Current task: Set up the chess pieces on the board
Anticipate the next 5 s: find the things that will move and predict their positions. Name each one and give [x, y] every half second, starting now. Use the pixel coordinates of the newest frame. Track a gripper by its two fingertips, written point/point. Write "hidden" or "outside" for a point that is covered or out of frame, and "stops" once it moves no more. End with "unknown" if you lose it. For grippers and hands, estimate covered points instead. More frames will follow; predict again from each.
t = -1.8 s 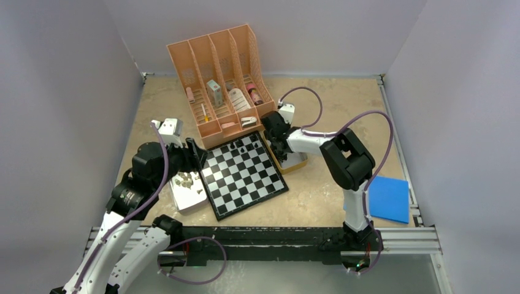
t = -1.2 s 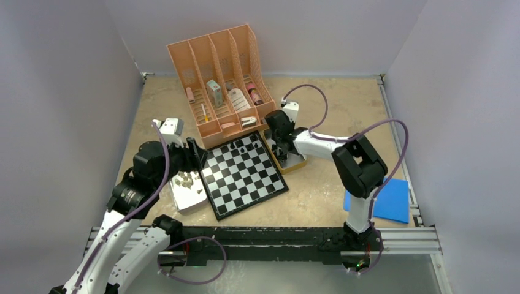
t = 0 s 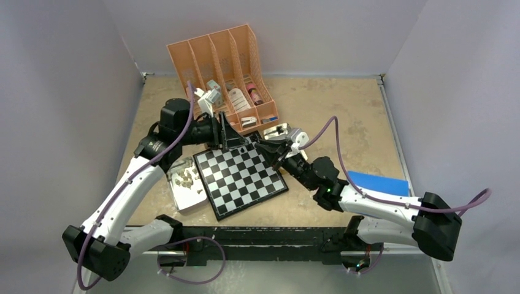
black chess piece: [256, 145] [254, 146] [253, 148] [251, 148] [246, 146] [243, 150] hidden hidden hidden [236, 156] [236, 156]
robot's left gripper: [242, 141]/[248, 141] [250, 142]/[253, 141] [252, 144]/[255, 143] [252, 147]/[253, 147] [246, 146]/[247, 145] [240, 145]/[242, 145] [234, 152]/[236, 152] stops
robot's right gripper: [255, 143]/[258, 140] [252, 147]/[255, 144] [250, 149]/[253, 146] [250, 149]/[252, 146] [244, 155]/[262, 139] [260, 148]/[281, 137] [265, 148]/[287, 140] stops

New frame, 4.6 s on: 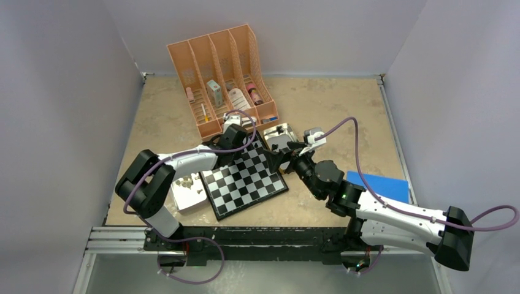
black chess piece: hidden hidden hidden hidden hidden [282, 154] [282, 154] [282, 154] [282, 154] [282, 151] [278, 143]
robot's left gripper: [234, 150]/[236, 151] [234, 149]/[236, 150] [233, 151]/[238, 151] [235, 145]/[242, 145] [222, 140]/[236, 141] [211, 151]/[227, 154] [213, 154]/[228, 158] stops
robot's right gripper: [264, 150]/[286, 142] [264, 150]/[286, 142] [264, 151]/[286, 143] [262, 152]/[284, 145] [263, 139]/[284, 138] [284, 137]/[291, 138] [284, 140]/[291, 143] [287, 140]/[294, 142] [286, 140]/[294, 141] [287, 139]/[291, 139] [277, 131]/[281, 131]

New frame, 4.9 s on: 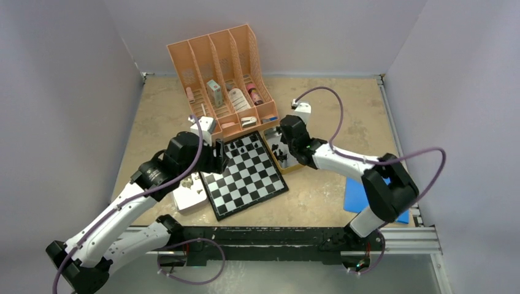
black chess piece: [284, 143] [262, 145] [257, 149] [253, 152] [253, 152] [253, 152] hidden hidden hidden [249, 145] [249, 146]
robot's left gripper: [214, 155]/[229, 159] [228, 146]/[241, 149] [251, 147]/[257, 149] [254, 149]/[258, 150] [255, 148]/[257, 149] [255, 149]/[258, 149] [255, 146]/[256, 146] [248, 127]/[249, 127] [248, 127]/[249, 127] [247, 131]/[249, 131] [247, 132]/[248, 132]
robot's right gripper: [285, 130]/[288, 130] [261, 144]/[264, 141] [253, 154]/[256, 151] [254, 155]/[256, 151] [254, 154]/[256, 151] [254, 156]/[256, 152] [251, 160]/[263, 144] [265, 151]/[285, 140] [275, 144]/[297, 140] stops

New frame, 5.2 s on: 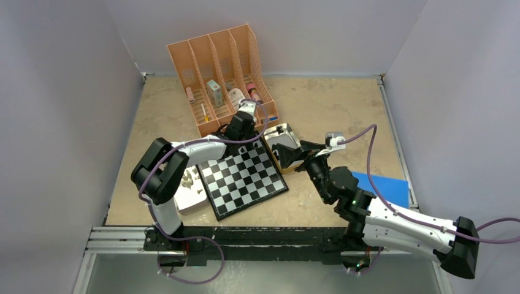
robot's left gripper: [247, 134]/[248, 134] [247, 134]/[248, 135] [247, 135]/[248, 136] [245, 137]/[248, 138] [242, 129]/[249, 130] [235, 125]/[248, 129] [226, 147]/[239, 153] [220, 153]/[234, 160] stops
robot's right gripper: [278, 143]/[300, 140] [278, 143]/[300, 140] [277, 144]/[299, 140] [276, 145]/[298, 141] [269, 149]/[291, 144] [266, 139]/[289, 138] [277, 138]/[289, 138] [279, 139]/[285, 138] [272, 141]/[279, 138] [269, 145]/[277, 140] [271, 146]/[278, 141]

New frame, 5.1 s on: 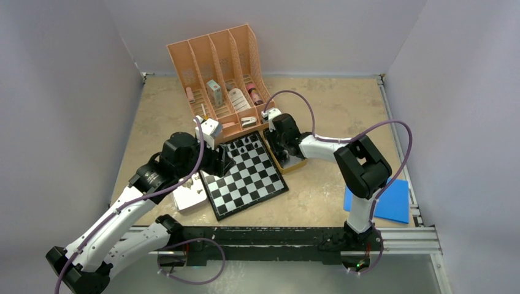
robot's right gripper: [271, 145]/[278, 141] [272, 144]/[277, 141] [277, 143]/[280, 141] [283, 142]/[285, 141] [282, 142]/[286, 141] [275, 139]/[282, 139] [276, 134]/[281, 133] [279, 140]/[284, 140] [280, 141]/[286, 142] [279, 145]/[283, 145] [281, 146]/[285, 147]

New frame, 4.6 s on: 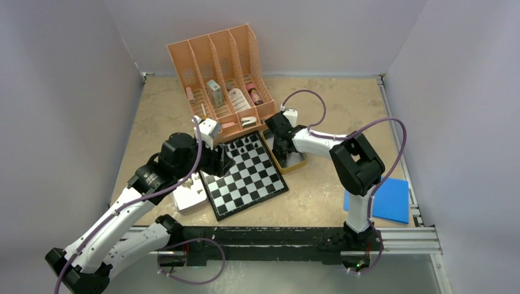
black chess piece: [278, 152] [278, 152] [276, 146] [260, 144] [244, 150] [244, 150] [244, 149] [244, 149] [244, 149] [238, 146] hidden
robot's left gripper: [222, 155]/[234, 161] [221, 154]/[234, 160] [224, 152]/[235, 154] [233, 141]/[239, 140] [241, 142]/[243, 141] [242, 147]/[244, 146] [243, 147]/[244, 147] [243, 148]/[245, 148] [243, 148]/[244, 148] [235, 144]/[236, 144] [229, 152]/[230, 152]
robot's right gripper: [280, 145]/[284, 145] [281, 146]/[284, 146] [282, 132]/[285, 132] [255, 142]/[257, 140] [243, 151]/[245, 148] [243, 149]/[245, 146] [242, 150]/[245, 147] [241, 151]/[244, 148] [241, 152]/[245, 148] [253, 157]/[274, 143] [268, 152]/[290, 144]

